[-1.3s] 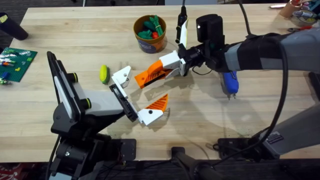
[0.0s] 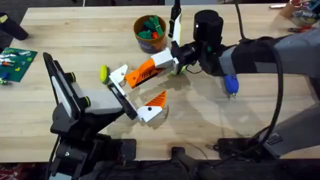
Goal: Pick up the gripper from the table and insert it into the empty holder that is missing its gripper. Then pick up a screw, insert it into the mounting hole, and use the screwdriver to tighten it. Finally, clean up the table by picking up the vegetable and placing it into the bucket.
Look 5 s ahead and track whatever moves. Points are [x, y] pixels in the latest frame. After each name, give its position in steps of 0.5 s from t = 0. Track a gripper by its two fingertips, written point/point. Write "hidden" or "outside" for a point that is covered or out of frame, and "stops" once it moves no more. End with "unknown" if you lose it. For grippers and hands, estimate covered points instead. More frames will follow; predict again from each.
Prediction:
orange gripper finger: [141, 76] [140, 76] [141, 76] [138, 77] [136, 76] [136, 77] [140, 81] stops
left gripper: [127, 65]/[166, 91] [127, 65]/[166, 91] [129, 66]/[167, 93] [145, 70]/[167, 94] [150, 71]/[167, 94] [151, 71]/[167, 95] [157, 78]/[171, 105] [160, 82]/[173, 110] stops
right gripper: [139, 71]/[142, 76] [138, 71]/[141, 76] [137, 69]/[140, 75] [133, 69]/[136, 75] [131, 69]/[134, 75] [129, 69]/[136, 78] [131, 65]/[141, 78] [139, 67]/[148, 80] [148, 73]/[154, 84] [148, 77]/[152, 84] [144, 76]/[147, 82]

